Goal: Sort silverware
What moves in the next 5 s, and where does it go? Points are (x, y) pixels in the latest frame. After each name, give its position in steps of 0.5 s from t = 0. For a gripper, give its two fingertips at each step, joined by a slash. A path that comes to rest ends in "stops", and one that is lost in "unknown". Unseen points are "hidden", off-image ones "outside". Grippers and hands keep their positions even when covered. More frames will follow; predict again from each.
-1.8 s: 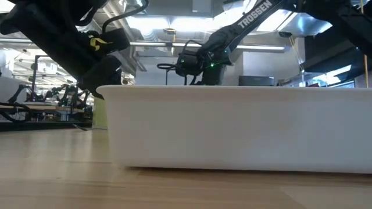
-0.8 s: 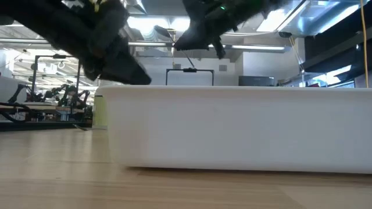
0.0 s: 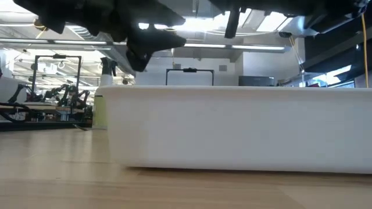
silver utensil: (196, 3) (199, 5) (196, 7) (196, 7) (196, 8) (196, 13) (194, 19) (189, 35) (217, 59) (228, 84) (228, 87)
robot's left gripper: (184, 40)/(183, 22) (191, 37)/(195, 10) (198, 27)/(202, 1) (199, 25)/(203, 1) (200, 21)/(202, 5) (201, 16)/(201, 11) (200, 18)/(201, 16) (193, 50)/(194, 49) (204, 88)/(204, 88) (201, 114)/(201, 114) (198, 117)/(198, 117)
robot's right gripper: outside outside outside outside outside outside outside/(194, 4) (225, 23)/(232, 33) (243, 46)/(250, 54) (256, 62)/(263, 69) (260, 66)/(267, 72)

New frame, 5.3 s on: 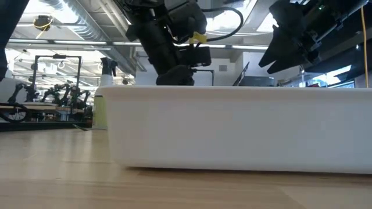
robot's left gripper: (197, 117)/(197, 118) (202, 114)/(202, 115) (220, 65)/(221, 62) (199, 75)/(201, 73) (191, 83)/(194, 77) (211, 40)/(211, 33) (182, 88)/(184, 85) (183, 112)/(185, 111) (175, 128)/(177, 128) (179, 131)/(180, 131) (176, 133)/(176, 133)
robot's right gripper: (260, 66)/(267, 72) (260, 66)/(267, 73) (258, 64)/(265, 71) (242, 80)/(246, 81) (240, 49)/(238, 61) outside/(219, 9) (213, 14)/(216, 29) (219, 17)/(222, 30) (223, 18)/(226, 30) (225, 21)/(228, 33) (225, 20)/(228, 33)

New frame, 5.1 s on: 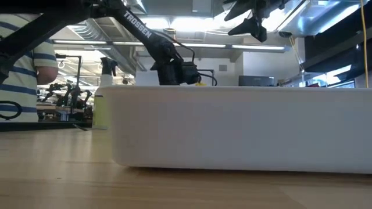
iridescent spoon: hidden hidden (188, 31) (208, 45) (224, 56) hidden hidden hidden hidden hidden hidden
robot's left gripper: (176, 133)/(176, 133) (183, 103)/(183, 103) (196, 32)/(196, 32) (233, 32)/(233, 31) (248, 58)/(248, 58) (243, 105)/(243, 105) (249, 111)/(251, 109) (228, 53)/(233, 48) (162, 84)/(162, 83) (138, 108)/(135, 107) (130, 120)/(125, 121)
robot's right gripper: (225, 20)/(228, 33) outside/(231, 6) outside outside outside outside outside outside/(266, 2) (267, 3)/(268, 15) (256, 20)/(261, 30) (257, 26)/(263, 37)

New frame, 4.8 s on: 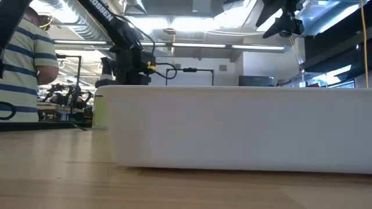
spray bottle with green label: (105, 95) (105, 95) (105, 95) (105, 95) (105, 95) (104, 95) (100, 95) (97, 95) stops
robot's left gripper: (127, 116)/(123, 116) (126, 129)/(122, 130) (131, 130)/(127, 131) (133, 129)/(129, 130) (139, 123)/(136, 124) (135, 125)/(130, 126) (133, 130)/(129, 132) (129, 133)/(129, 133) (143, 127)/(143, 127) (177, 96)/(177, 96) (231, 26)/(231, 26)
robot's right gripper: (257, 26)/(263, 37) (257, 26)/(263, 37) (257, 26)/(263, 37) (257, 26)/(263, 37) (257, 27)/(262, 37) (257, 28)/(262, 37) (256, 28)/(262, 37) (256, 28)/(262, 38) (267, 30)/(271, 40) (289, 37)/(291, 45) (302, 25)/(300, 35)

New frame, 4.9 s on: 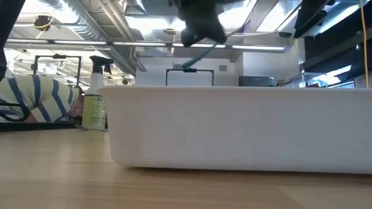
iridescent fork: (216, 45) (225, 40) (234, 36) (240, 56) (244, 80) (238, 99) hidden hidden hidden hidden hidden
robot's left gripper: (225, 37)/(225, 37) (238, 16)/(238, 16) (244, 21)/(244, 21) (250, 50)/(250, 50) (240, 89)/(240, 89) (228, 97)/(228, 97) (228, 101)/(228, 88) (237, 47)/(241, 39) (201, 78)/(204, 77) (189, 111)/(183, 112) (196, 121)/(190, 123)
robot's right gripper: (298, 28)/(297, 36) (303, 21)/(302, 31) (301, 22)/(300, 32) (296, 22)/(296, 32) (295, 21)/(294, 31) (295, 21)/(294, 31) (294, 21)/(294, 31) (296, 19)/(295, 30) (289, 15)/(289, 27) stops

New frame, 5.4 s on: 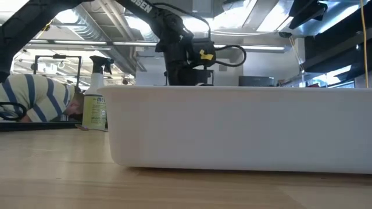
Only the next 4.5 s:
metal fork: hidden hidden hidden hidden hidden (215, 89) (222, 84) hidden hidden hidden
robot's left gripper: (191, 124)/(184, 125) (189, 133)/(182, 134) (187, 135)/(183, 135) (186, 135)/(185, 135) (189, 130)/(189, 130) (209, 96)/(209, 96) (229, 79)/(229, 79) (227, 101)/(227, 101) (224, 113)/(224, 113) (229, 111)/(229, 111)
robot's right gripper: (291, 16)/(291, 27) (293, 15)/(292, 27) (293, 15)/(292, 27) (293, 15)/(292, 27) (292, 15)/(291, 27) outside/(286, 13) outside outside outside outside

